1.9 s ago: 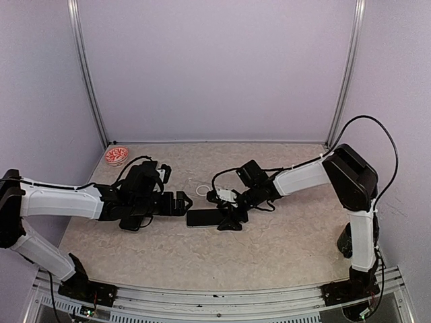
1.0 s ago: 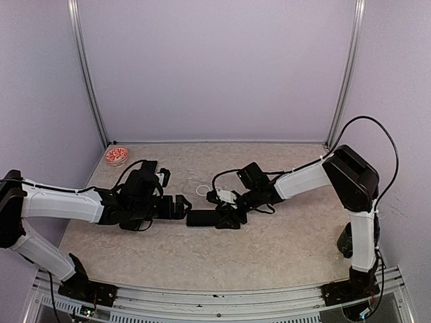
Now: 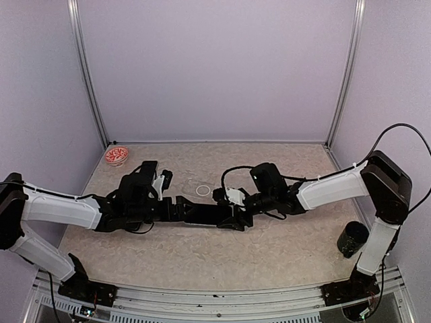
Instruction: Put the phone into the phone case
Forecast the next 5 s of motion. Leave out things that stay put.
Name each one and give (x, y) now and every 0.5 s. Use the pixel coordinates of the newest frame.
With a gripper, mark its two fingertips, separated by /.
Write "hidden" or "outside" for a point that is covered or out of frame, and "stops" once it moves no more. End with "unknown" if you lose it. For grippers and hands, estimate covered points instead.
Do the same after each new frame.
black phone: (210, 215) (210, 218) (209, 214) (209, 213) (209, 211) (209, 211) (203, 212) (203, 204) (203, 195) (211, 190) (216, 191)
robot's left gripper: (178, 209)/(197, 207) (186, 208)/(201, 207) (185, 209)/(200, 206) (194, 210)/(202, 209) (199, 210)/(201, 209) (199, 209)/(200, 209) (193, 211)/(194, 211) (190, 204)/(190, 204) (188, 195)/(189, 195) (201, 190)/(201, 191) (204, 191)/(205, 191)
robot's right gripper: (218, 226)/(219, 206) (218, 229)/(219, 209) (216, 226)/(218, 205) (217, 226)/(219, 205) (217, 225)/(219, 203) (217, 224)/(221, 200) (217, 202)/(229, 173) (227, 192)/(238, 175) (230, 193)/(233, 182) (226, 196)/(226, 187) (223, 200)/(221, 194)

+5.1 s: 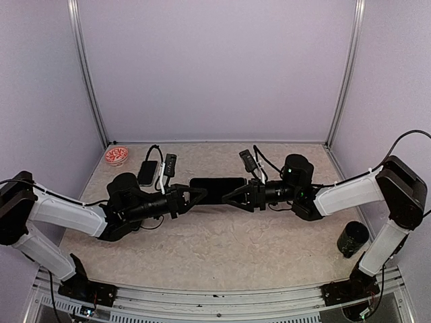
black phone: (218, 191) (218, 192) (217, 194) (225, 191) (244, 182) (259, 178) (269, 180) (273, 180) stops
robot's left gripper: (205, 191)/(206, 191) (206, 191)/(207, 191) (202, 185)/(206, 188) (192, 181)/(200, 185) (188, 174)/(203, 180) (195, 177)/(214, 184) (207, 185)/(222, 191) (214, 196)/(225, 201) (217, 197)/(225, 200) (221, 198)/(224, 199) (223, 199)/(223, 199)
robot's right gripper: (223, 200)/(221, 195) (220, 196)/(220, 195) (220, 199)/(219, 198) (225, 196)/(225, 196) (243, 186)/(244, 186) (263, 179)/(264, 179) (269, 182)/(270, 182) (273, 183)/(274, 182) stops

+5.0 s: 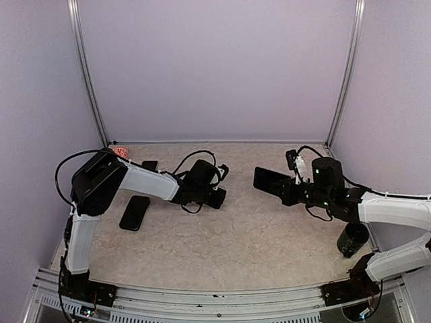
black phone: (273, 183) (273, 184) (274, 186) (273, 188) (269, 192) (261, 196) (244, 201) (231, 209) (225, 213) (221, 216) (219, 218)
clear phone case: (203, 191) (206, 202) (211, 217) (215, 226) stops
robot's left gripper: (223, 199)/(223, 199) (224, 213)/(225, 213) (236, 226)/(236, 226) (236, 228)/(242, 229) (219, 212)/(237, 214) (187, 188)/(214, 189) (171, 191)/(195, 190) (177, 201)/(198, 199) (185, 209)/(204, 207) (189, 214)/(208, 213) (194, 220)/(212, 220)
robot's right gripper: (273, 186)/(274, 185) (273, 187)/(274, 187) (273, 188)/(274, 188) (274, 190)/(275, 190) (269, 195)/(270, 195) (263, 198)/(264, 198) (241, 204)/(242, 204) (225, 216)/(226, 216) (221, 215)/(222, 216) (218, 220)/(219, 221) (217, 222)/(218, 222)

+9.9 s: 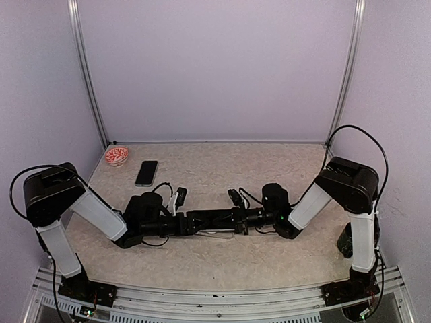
black phone: (216, 219) (216, 218) (216, 216) (216, 212) (211, 209) (208, 207) (208, 209) (213, 219) (215, 221) (215, 221) (214, 218)
clear phone case: (214, 226) (213, 223) (215, 219) (215, 214) (211, 210) (208, 207) (208, 209) (213, 219) (215, 221) (215, 221) (214, 218)
robot's left gripper: (199, 224)/(209, 222) (201, 222)/(206, 220) (204, 219)/(206, 219) (204, 216)/(206, 215) (200, 210)/(201, 210) (195, 206)/(196, 207) (194, 208)/(194, 210) (198, 216)/(197, 217) (200, 218)/(199, 219) (201, 218)/(200, 219) (201, 215)/(200, 216)
robot's right gripper: (214, 223)/(214, 224) (215, 222)/(215, 223) (216, 221)/(218, 223) (217, 216)/(219, 219) (224, 211)/(228, 214) (236, 201)/(240, 202) (246, 210)/(244, 205) (250, 222)/(240, 212) (246, 226)/(239, 219) (242, 226)/(241, 224) (241, 224)/(238, 220)

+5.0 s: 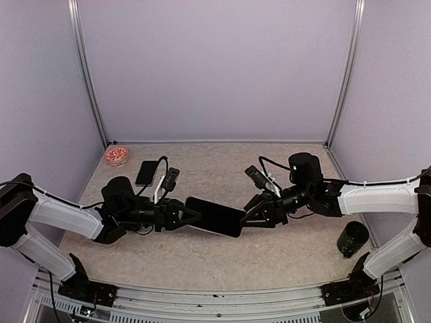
black phone: (214, 217) (212, 207) (209, 197) (209, 199) (212, 205) (216, 209) (216, 214) (216, 216) (215, 221) (195, 214) (190, 200)
clear phone case: (214, 217) (212, 207) (209, 197) (209, 199) (212, 205) (216, 209) (216, 214) (216, 216) (215, 221) (195, 214) (190, 200)
robot's left gripper: (201, 214)/(200, 215) (196, 198)/(196, 199) (196, 198)/(195, 199) (196, 199)/(196, 200) (199, 204)/(199, 205) (202, 207)/(203, 208) (205, 214)/(206, 214) (206, 216)/(207, 216) (197, 202)/(202, 203) (151, 181)/(161, 181) (126, 190)/(138, 186)
robot's right gripper: (241, 224)/(237, 219) (233, 216)/(230, 210) (228, 210)/(227, 207) (227, 210)/(227, 209) (233, 213)/(239, 196) (222, 229)/(229, 200) (210, 235)/(219, 203) (209, 230)/(216, 205) (209, 234)/(217, 210) (185, 224)/(196, 202) (179, 197)/(198, 188)

